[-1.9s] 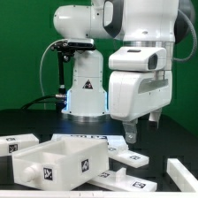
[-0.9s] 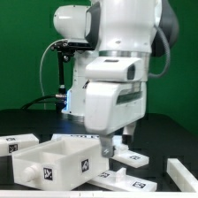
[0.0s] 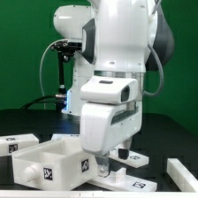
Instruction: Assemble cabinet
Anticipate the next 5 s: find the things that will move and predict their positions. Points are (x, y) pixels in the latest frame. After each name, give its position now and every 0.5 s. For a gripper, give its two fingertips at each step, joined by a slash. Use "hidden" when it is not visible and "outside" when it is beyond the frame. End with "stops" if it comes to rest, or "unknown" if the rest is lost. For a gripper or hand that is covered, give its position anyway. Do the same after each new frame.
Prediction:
white cabinet door panel: (121, 181) (121, 181) (121, 181) (125, 180) (135, 171) (147, 155) (153, 147) (157, 142) (160, 139) (158, 144) (155, 150)
gripper: (106, 174)/(122, 160) (109, 184)/(125, 169) (111, 183)/(124, 171) (116, 179)/(121, 174) (136, 164)/(140, 160) (142, 149)/(146, 145) (147, 143)/(152, 140) (156, 133)/(164, 131) (153, 131)/(160, 129) (151, 134)/(158, 132) (151, 149)/(157, 146)

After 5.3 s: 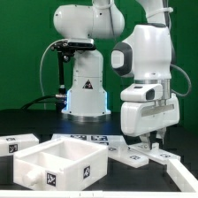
white cabinet body: (61, 164) (61, 164) (61, 164) (61, 164) (61, 164) (62, 164) (62, 163) (61, 163) (59, 162) (58, 160) (64, 161)
gripper: (151, 149)/(157, 146) (132, 120)/(151, 115) (113, 125)/(134, 119) (95, 130)/(117, 122) (75, 150)/(99, 139) (82, 149)/(93, 144) (86, 147)/(89, 146) (86, 148)/(89, 147) (87, 148)/(90, 147) (86, 147)/(90, 147) (90, 152)/(95, 152)

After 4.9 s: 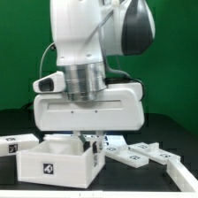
white cabinet body: (61, 161) (73, 162) (88, 165) (106, 168) (124, 172) (138, 172) (148, 173) stops
gripper: (87, 152)/(91, 152) (93, 152)/(97, 152) (97, 161)/(99, 162) (108, 163)/(109, 164) (122, 168)/(123, 170) (135, 174)/(137, 176) (152, 177)/(153, 179) (151, 174)/(155, 178) (160, 131)/(184, 144) (163, 126)/(191, 138) (163, 124)/(191, 136)

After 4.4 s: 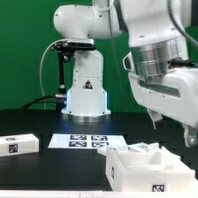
white cabinet door panel: (154, 153) (154, 153) (154, 153) (154, 153) (154, 153) (154, 153) (155, 150) (157, 146) (159, 141) (153, 142) (155, 143)
gripper: (162, 130)/(188, 142) (163, 124)/(190, 136) (162, 127)/(190, 139) (166, 130)/(195, 142) (149, 143)/(176, 153) (152, 145)/(175, 154) (161, 149)/(166, 151) (163, 142)/(166, 143) (160, 134)/(163, 135) (153, 136)/(155, 136) (156, 136)/(158, 136)

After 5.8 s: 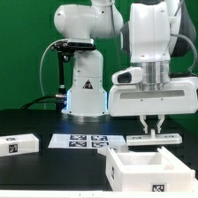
white cabinet door panel: (153, 139) (150, 137) (148, 138) (139, 138) (134, 139) (130, 139) (129, 140) (136, 140) (140, 138) (136, 135) (135, 134)
gripper: (151, 133)/(154, 133) (148, 131)/(150, 130) (145, 132)/(146, 132) (141, 133)/(141, 133) (131, 133)/(130, 133) (124, 134)/(123, 133) (124, 134)/(124, 134) (131, 134)/(130, 133) (140, 134)/(139, 133) (133, 128)/(132, 127) (130, 128)/(129, 128)

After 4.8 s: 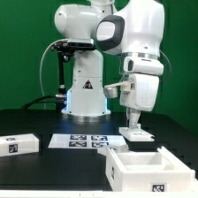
white cabinet door panel: (136, 134) (133, 135) (131, 135) (133, 136) (134, 135) (136, 138) (138, 140) (140, 142) (141, 143) (143, 143) (145, 144)
gripper: (132, 128)/(132, 127) (126, 128)/(125, 128) (127, 129)/(127, 128) (130, 129)/(129, 128) (131, 128)/(130, 128) (133, 132)/(132, 131) (134, 134)/(133, 134) (137, 136)/(136, 135) (135, 136)/(134, 136) (140, 136)/(139, 136) (141, 138)/(140, 138)

